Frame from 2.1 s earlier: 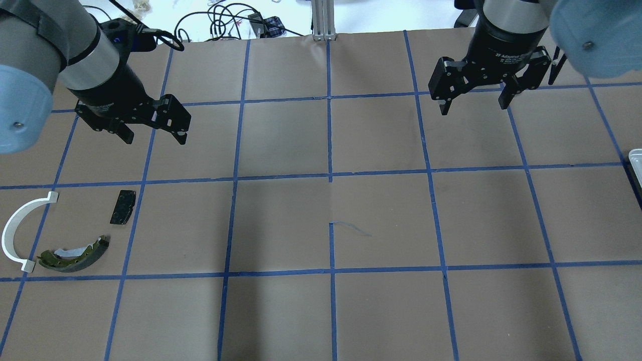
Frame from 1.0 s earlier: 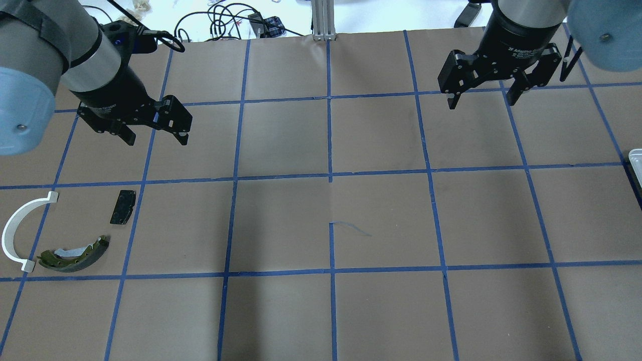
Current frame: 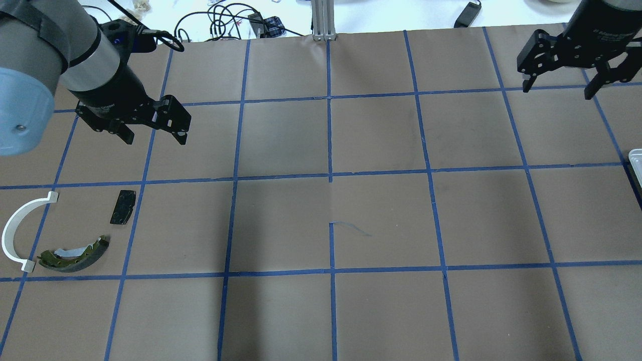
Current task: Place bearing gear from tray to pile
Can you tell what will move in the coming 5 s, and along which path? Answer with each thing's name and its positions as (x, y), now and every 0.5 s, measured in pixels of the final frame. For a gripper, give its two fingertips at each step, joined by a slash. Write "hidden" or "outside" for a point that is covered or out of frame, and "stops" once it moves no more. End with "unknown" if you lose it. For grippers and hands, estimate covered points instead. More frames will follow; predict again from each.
robot's left gripper: (141, 146)/(188, 145) (141, 144)/(187, 143) (140, 142)/(186, 142) (138, 141)/(183, 141) (139, 141)/(184, 141) (139, 140)/(184, 140) (138, 139)/(183, 139) (136, 137)/(180, 140) (134, 136)/(178, 137) (129, 135)/(173, 136) (127, 135)/(171, 137)
robot's right gripper: (532, 86)/(592, 90) (607, 97)/outside outside outside outside outside outside outside outside outside (633, 161)/outside

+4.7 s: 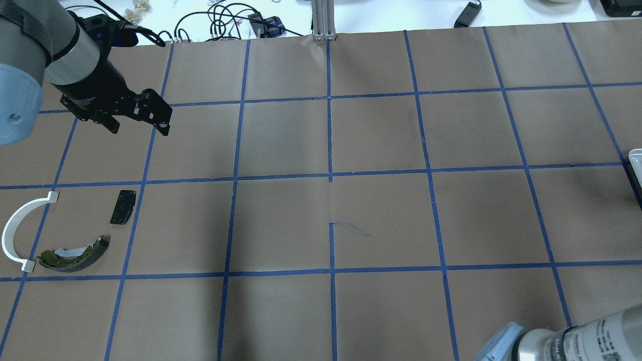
small black bearing gear: hidden (488, 159) (405, 179) hidden hidden (307, 215) stops
robot's left gripper: (127, 135)/(171, 136) (127, 135)/(171, 137) (126, 136)/(170, 137) (123, 136)/(168, 137) (126, 137)/(170, 137) (129, 137)/(173, 137) (188, 144)/(230, 145) (252, 165)/(290, 170) (283, 187)/(318, 193) (294, 204)/(323, 209) (301, 208)/(320, 211)
robot's right gripper: outside (571, 153)/(582, 152) (412, 174)/(423, 173) (322, 213)/(332, 214) (307, 206)/(324, 207) (348, 160)/(385, 163) (466, 136)/(509, 135) (591, 142)/(640, 139) outside outside outside

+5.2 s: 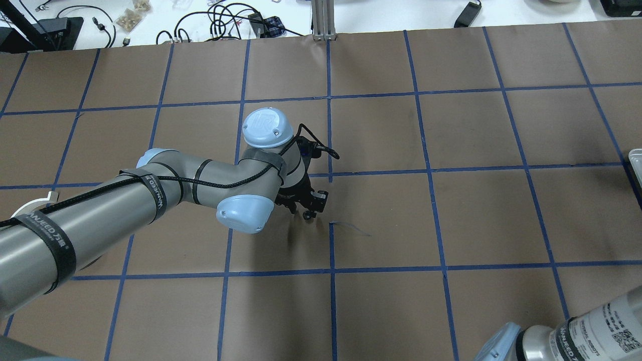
small black bearing gear: (307, 215) (307, 215) (301, 205) (251, 166) (171, 150) (84, 176) (84, 190) (90, 199) (101, 207) stops
robot's left gripper: (301, 208)/(320, 212) (305, 211)/(316, 213) (303, 202)/(311, 204) (238, 156)/(247, 157) (133, 153)/(143, 153) (88, 183)/(97, 183) (90, 195)/(98, 195) (100, 202)/(108, 202) (100, 204)/(111, 204) (89, 190)/(119, 190) (136, 152)/(169, 158)
robot's right gripper: outside outside outside outside (562, 144)/(573, 142) (428, 158)/(438, 157) (325, 201)/(335, 201) (284, 211)/(295, 213) (305, 163)/(339, 166) (385, 131)/(429, 134) (430, 116)/(485, 115)

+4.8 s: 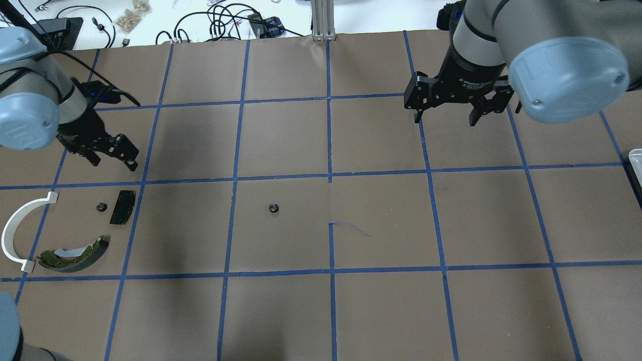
small black bearing gear: (273, 208) (273, 208) (273, 208) (273, 208) (273, 208) (273, 208) (273, 208) (273, 207) (239, 186) (173, 157) (95, 165)
robot's left gripper: (112, 166)/(145, 170) (196, 148)/(230, 153) (257, 179)/(293, 180) (263, 192)/(298, 194) (263, 200)/(294, 202) (266, 203)/(292, 205) (269, 205)/(289, 207) (273, 206)/(285, 207) (254, 187)/(262, 187) (174, 155)/(183, 154) (98, 170)/(106, 169)
robot's right gripper: (421, 120)/(472, 121) (433, 102)/(489, 101) (436, 104)/(491, 99) (436, 113)/(489, 103) (441, 99)/(496, 89) (458, 92)/(515, 84) (458, 93)/(515, 86) (460, 98)/(518, 92) stops

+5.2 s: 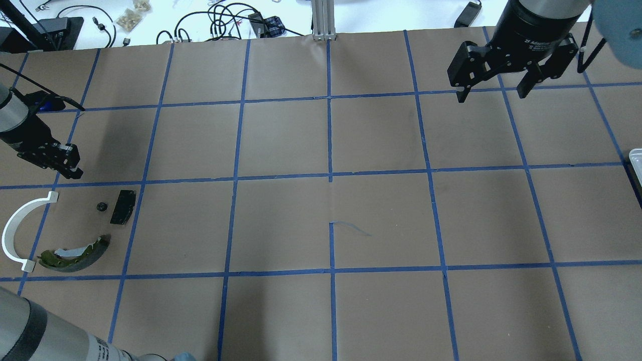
small black bearing gear: (74, 175) (81, 187) (84, 195) (87, 206) stops
robot's left gripper: (85, 178)/(93, 178) (92, 191)/(99, 191) (97, 202)/(103, 202) (97, 209)/(104, 209) (98, 211)/(105, 210) (82, 201)/(106, 200) (54, 157)/(88, 154) (98, 113)/(135, 112) (146, 116)/(187, 113) (155, 141)/(197, 141) (145, 153)/(190, 155)

